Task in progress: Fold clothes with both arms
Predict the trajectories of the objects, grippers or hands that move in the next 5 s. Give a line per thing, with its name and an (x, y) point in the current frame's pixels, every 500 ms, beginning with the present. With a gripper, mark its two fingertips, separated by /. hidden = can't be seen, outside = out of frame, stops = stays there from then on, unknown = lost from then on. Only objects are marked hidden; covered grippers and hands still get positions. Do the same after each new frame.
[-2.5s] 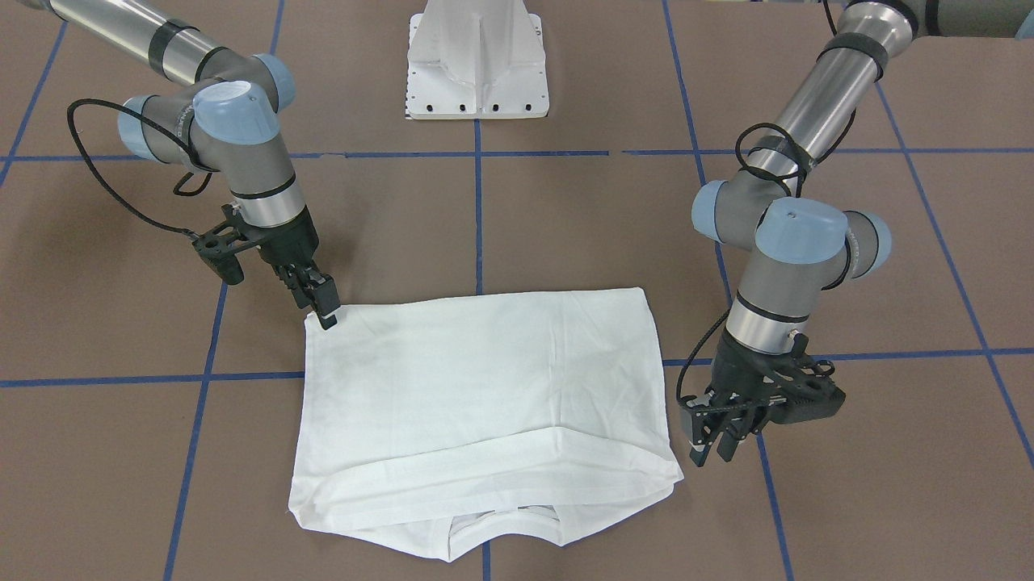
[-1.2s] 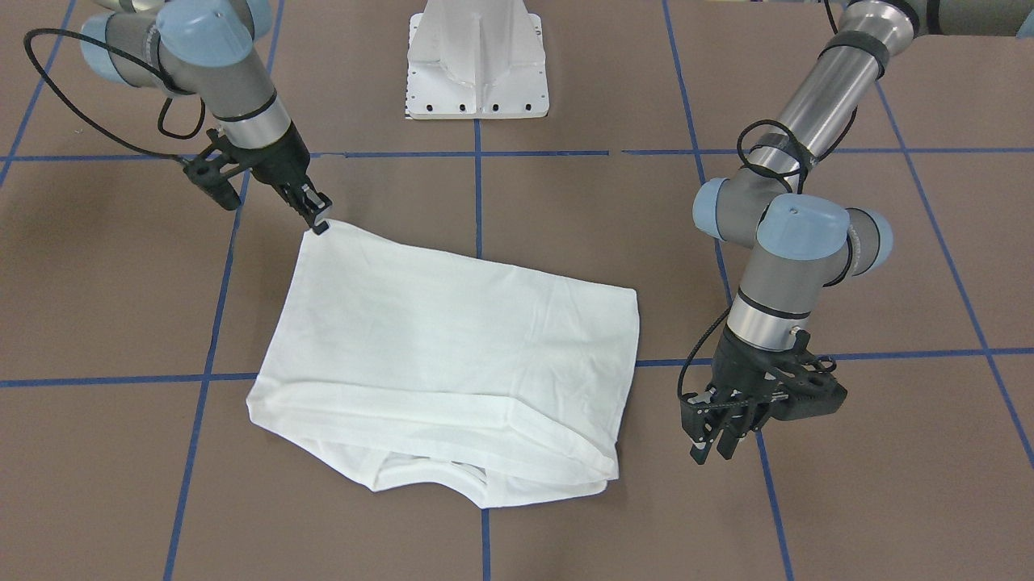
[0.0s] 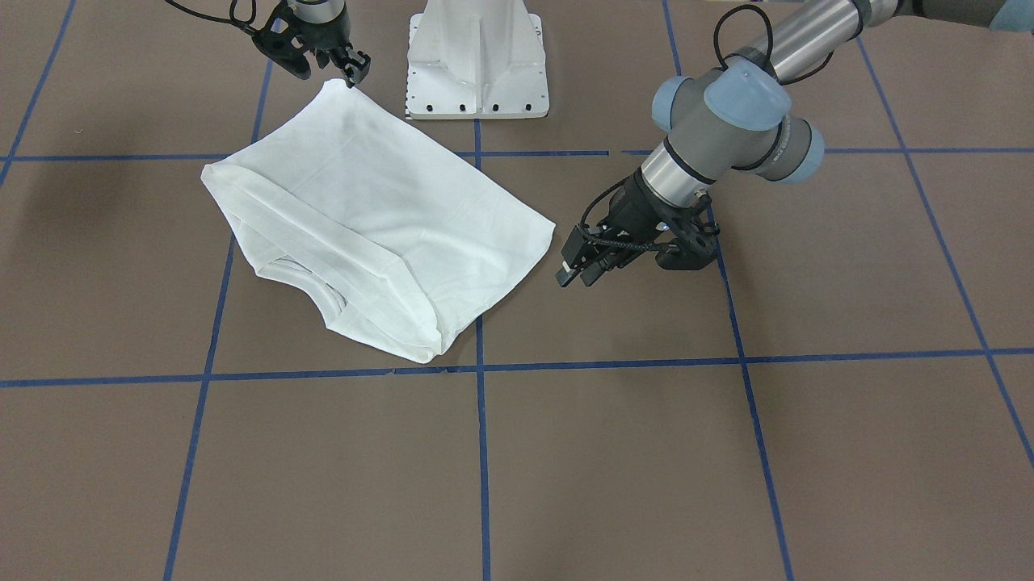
white T-shirt: (376, 226) (376, 226) (376, 226) (376, 226) (376, 226) (394, 250) (423, 289) (453, 328) (465, 345) stops
robot's left gripper: (583, 287)/(562, 287) (552, 230)/(530, 237) (545, 218)/(524, 226) (549, 221)/(531, 229) (544, 230)/(543, 230) (579, 303)/(578, 303) (583, 436)/(582, 436) (595, 457)/(573, 466) (601, 434)/(573, 443) (599, 427)/(571, 435) (601, 424)/(572, 433)
robot's right gripper: (351, 85)/(327, 68) (381, 144)/(339, 117) (384, 168)/(341, 143) (383, 178)/(341, 153) (382, 180)/(340, 154) (382, 179)/(341, 153) (381, 183)/(339, 158) (388, 190)/(345, 168) (401, 195)/(359, 174) (405, 210)/(366, 189) (403, 208)/(367, 188)

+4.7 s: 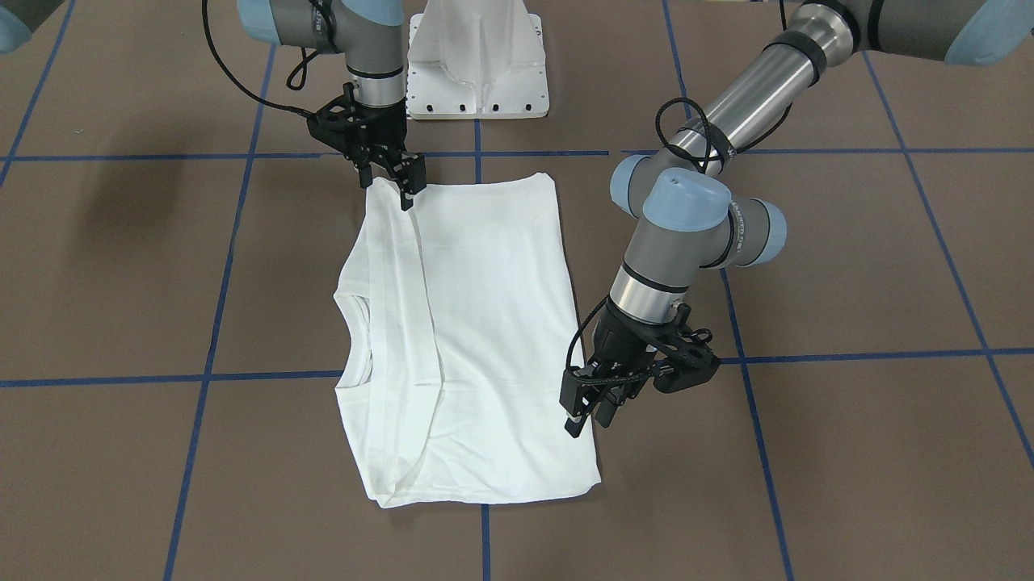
robot's right gripper: (405, 209)/(367, 188) (402, 207)/(368, 188) (396, 207)/(363, 188) (391, 206)/(357, 187) (400, 200)/(368, 181) (400, 203)/(368, 185) (407, 207)/(378, 191) (397, 207)/(380, 197) (388, 203)/(387, 202) stops

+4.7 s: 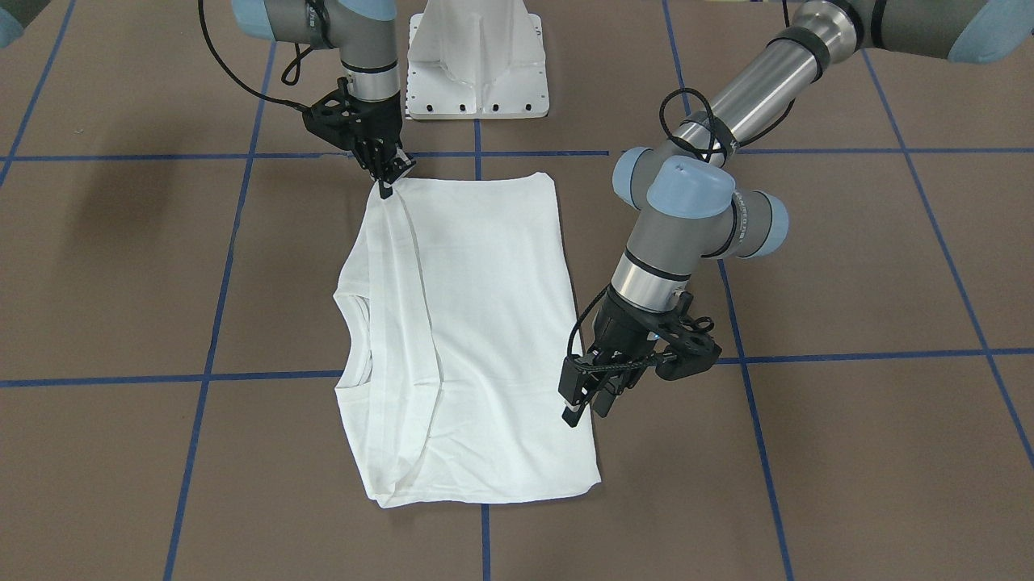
robot's left gripper: (595, 413)/(566, 421) (597, 410)/(569, 419) (597, 409)/(569, 418) (597, 409)/(569, 417) (598, 409)/(569, 418) (603, 406)/(575, 414) (602, 402)/(575, 410) (602, 400)/(575, 408) (612, 393)/(586, 402) (609, 387)/(583, 395) (568, 311)/(545, 316)

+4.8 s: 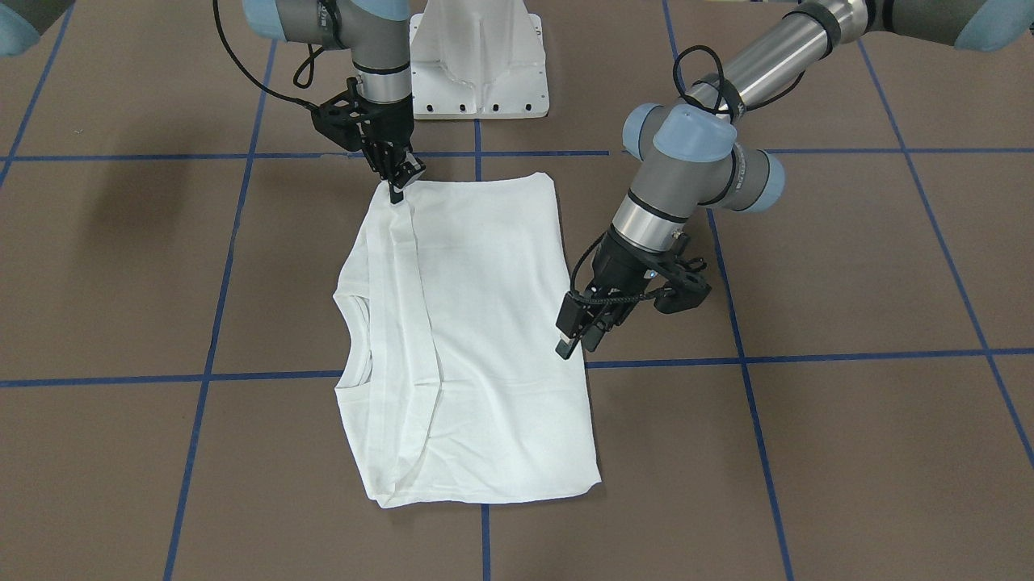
white T-shirt: (465, 345) (464, 342) (463, 339) (462, 336) (462, 336) (462, 335) (461, 319) (459, 302) (460, 308) (462, 329) (464, 349)
robot's left gripper: (587, 352)/(563, 358) (547, 240)/(527, 244) (545, 187)/(525, 194) (553, 179)/(532, 186) (547, 177)/(534, 182) (533, 163)/(532, 163) (530, 102)/(530, 102) (530, 153)/(529, 154) (553, 249)/(551, 249) (565, 334)/(562, 334) (634, 413)/(594, 425)
robot's right gripper: (395, 201)/(393, 200) (385, 189)/(383, 187) (385, 187)/(383, 185) (386, 187)/(383, 185) (386, 186)/(384, 185) (389, 174)/(387, 173) (374, 132)/(372, 131) (366, 159)/(363, 157) (374, 242)/(371, 240) (393, 329)/(389, 327) (362, 418)/(337, 404)

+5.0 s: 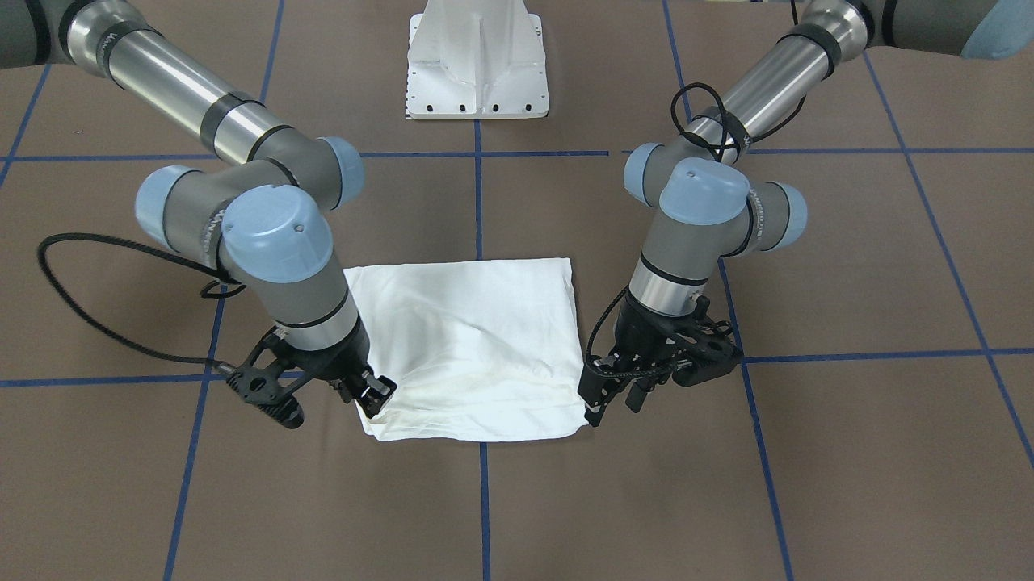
robot's left gripper: (629, 411)/(592, 422) (654, 411)/(601, 422) (751, 371)/(687, 358) (934, 304)/(858, 280) outside/(994, 234) outside/(999, 192) outside/(997, 184) stops
robot's right gripper: (368, 411)/(349, 399) (265, 449)/(207, 423) (73, 413)/(4, 404) outside outside outside outside outside outside outside outside

